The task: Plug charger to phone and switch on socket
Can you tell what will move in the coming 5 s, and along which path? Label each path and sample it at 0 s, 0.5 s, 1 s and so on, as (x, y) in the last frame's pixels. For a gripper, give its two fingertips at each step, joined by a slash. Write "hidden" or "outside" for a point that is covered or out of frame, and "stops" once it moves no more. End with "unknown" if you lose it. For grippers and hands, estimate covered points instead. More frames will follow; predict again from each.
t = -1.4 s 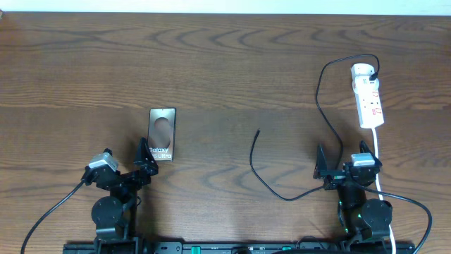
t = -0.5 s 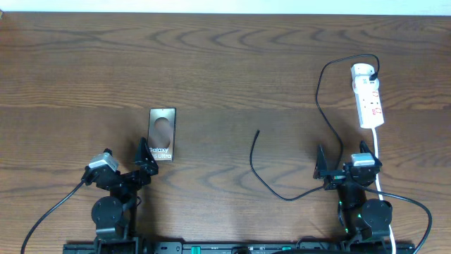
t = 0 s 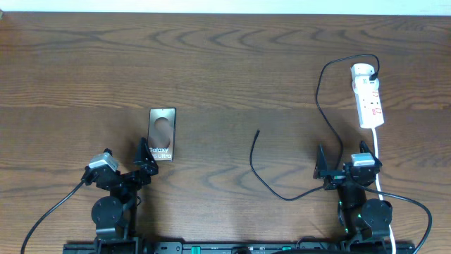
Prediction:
robot's left gripper: (112, 150)/(143, 140) (112, 150)/(143, 140) (112, 150)/(143, 140) (112, 150)/(143, 140) (112, 150)/(143, 140) (112, 150)/(143, 140) (112, 150)/(143, 140) (112, 150)/(143, 140) (112, 150)/(143, 140) (113, 150)/(141, 141) (107, 138)/(137, 127)

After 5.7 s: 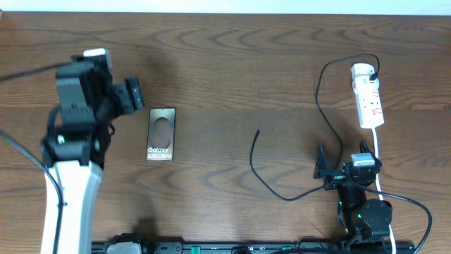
robot's left gripper: (99, 85)/(135, 80) (106, 88)/(142, 85) (115, 91)/(149, 90) (126, 106)/(156, 105) (137, 112)/(169, 112) (144, 117)/(175, 118) (148, 119)/(179, 120) (147, 123)/(178, 125) (148, 125)/(178, 127) (148, 131)/(179, 133) (149, 131)/(179, 133)

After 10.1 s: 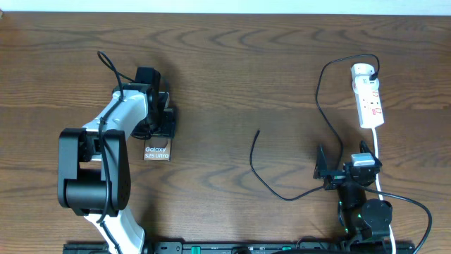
Galaxy smartphone: (159, 134) (159, 134) (159, 134) (159, 134) (159, 134) (159, 134) (159, 134) (159, 135) (158, 135) (157, 127) (156, 118)
robot's left gripper: (150, 133)/(172, 135) (150, 133)/(172, 135) (150, 133)/(172, 135) (150, 133)/(172, 135) (150, 133)/(172, 135) (150, 133)/(172, 135) (150, 133)/(172, 135) (150, 133)/(171, 135) (149, 134)/(171, 136) (147, 125)/(169, 127) (145, 116)/(169, 117)

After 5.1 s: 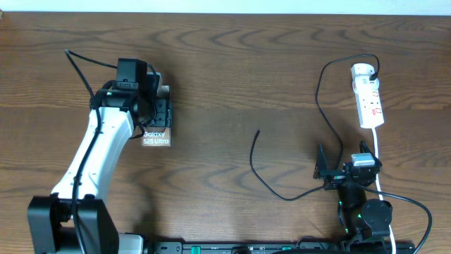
Galaxy smartphone: (156, 116) (164, 109) (173, 101) (172, 92) (164, 81) (165, 77) (171, 77) (173, 77) (170, 77) (166, 78) (157, 90)
robot's left gripper: (146, 114)/(169, 115) (150, 110)/(174, 110) (163, 105)/(185, 101) (168, 93)/(183, 79) (163, 86)/(165, 63) (170, 89)/(164, 62) (175, 91)/(167, 63) (176, 92)/(168, 63) (175, 92)/(166, 63) (169, 89)/(161, 61) (157, 104)/(153, 77)

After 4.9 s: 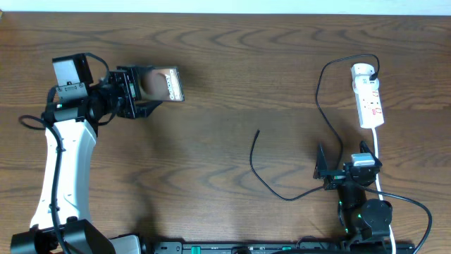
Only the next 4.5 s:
Galaxy smartphone: (159, 84) (154, 107) (156, 116) (157, 119) (157, 120) (157, 120) (157, 120) (158, 120) stops
robot's left gripper: (159, 98)/(154, 71) (149, 122)/(148, 96) (153, 128)/(156, 103) (151, 131)/(154, 106) (151, 132)/(155, 106) stops
robot's right gripper: (320, 146)/(359, 142) (320, 146)/(359, 142) (320, 146)/(359, 142) (314, 147)/(351, 142) (317, 136)/(356, 129) (282, 103)/(313, 95) (225, 108)/(252, 92) (222, 101)/(248, 107) (202, 99)/(221, 100) (193, 107)/(205, 109)

